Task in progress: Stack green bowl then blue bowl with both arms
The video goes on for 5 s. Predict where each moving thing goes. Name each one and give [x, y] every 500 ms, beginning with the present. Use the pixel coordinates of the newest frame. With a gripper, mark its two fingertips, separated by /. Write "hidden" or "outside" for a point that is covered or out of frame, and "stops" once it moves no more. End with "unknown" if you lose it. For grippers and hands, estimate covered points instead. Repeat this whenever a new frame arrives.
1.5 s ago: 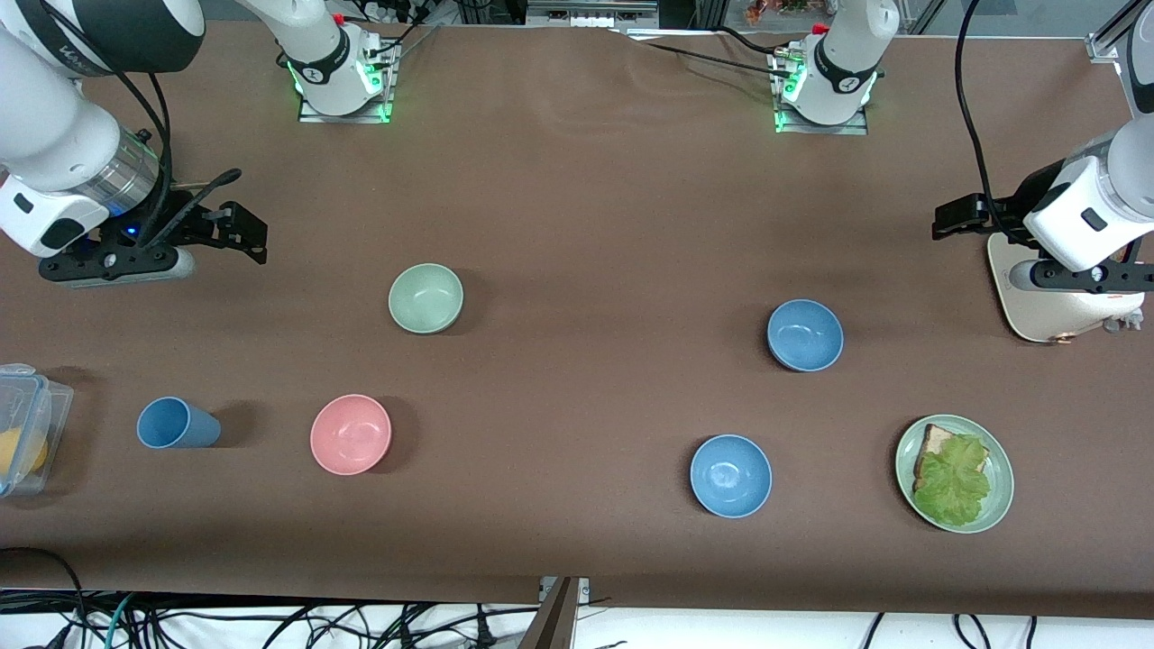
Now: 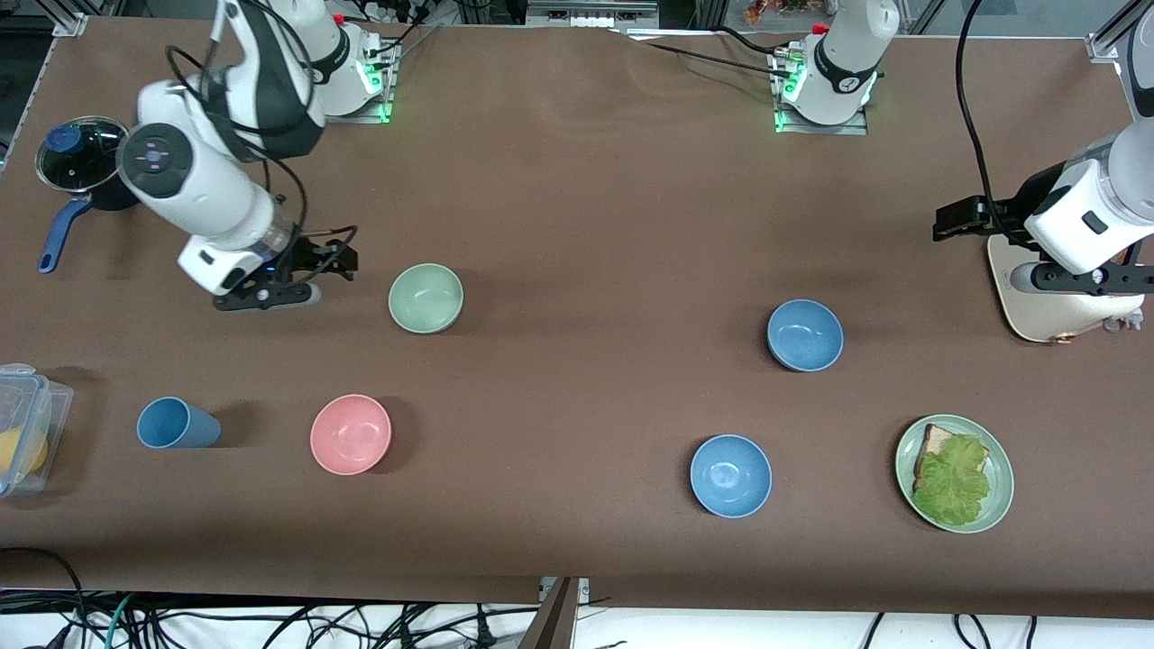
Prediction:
green bowl: [426, 297] [426, 297] [427, 298] [448, 300] [549, 312] [569, 318] stops
robot's left gripper: [936, 233]/[1006, 236] [936, 233]/[1006, 236] [936, 233]/[1006, 236] [936, 233]/[1006, 236] [937, 234]/[1006, 236] [936, 234]/[1006, 237] [927, 252]/[993, 253] [892, 304]/[951, 307] [850, 347]/[900, 349] [821, 342]/[865, 344] [817, 338]/[836, 339]
robot's right gripper: [292, 281]/[347, 275] [354, 292]/[402, 286] [383, 299]/[410, 296] [410, 306]/[413, 306] [510, 311]/[512, 311] [549, 321]/[564, 324] [394, 343]/[450, 356] [231, 305]/[293, 313] [179, 227]/[245, 232] [162, 230]/[231, 236] [137, 230]/[207, 238]

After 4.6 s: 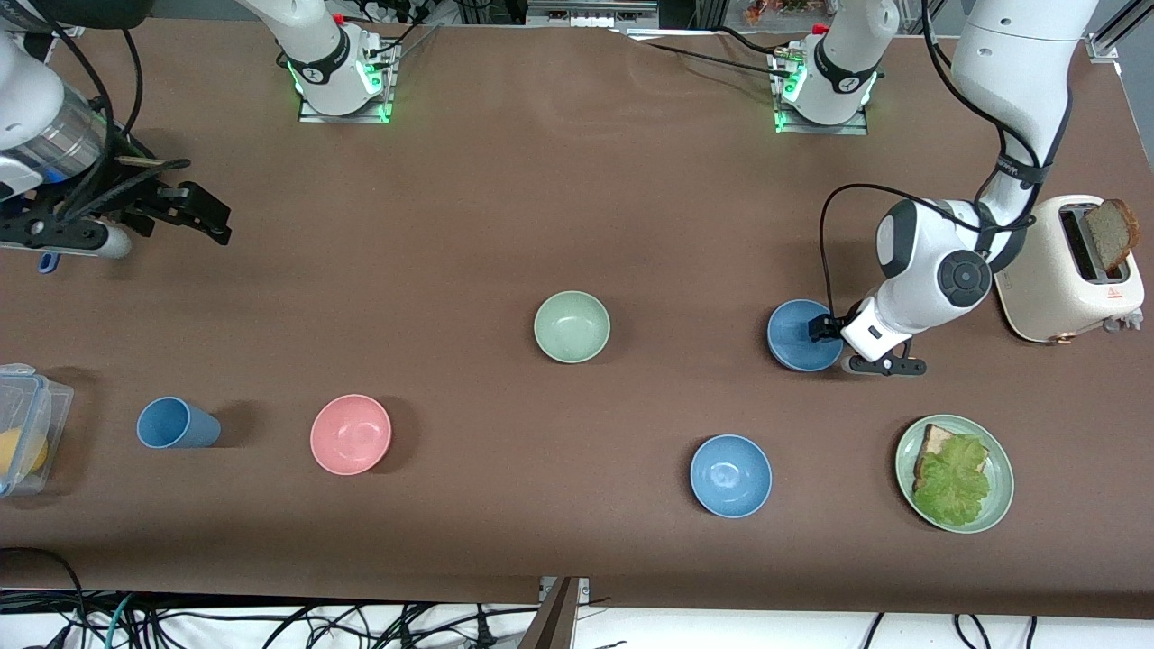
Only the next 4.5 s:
blue bowl: [804, 335] [798, 336] [768, 340] [662, 329] [584, 321] [573, 324] stops
robot's left gripper: [814, 337]/[855, 340] [820, 339]/[829, 340] [801, 346]/[804, 346] [692, 331]/[694, 331] [613, 319]/[616, 318] [605, 319]/[607, 319] [586, 327]/[621, 323] [662, 319]/[720, 311] [830, 317]/[894, 318] [928, 278]/[996, 277]

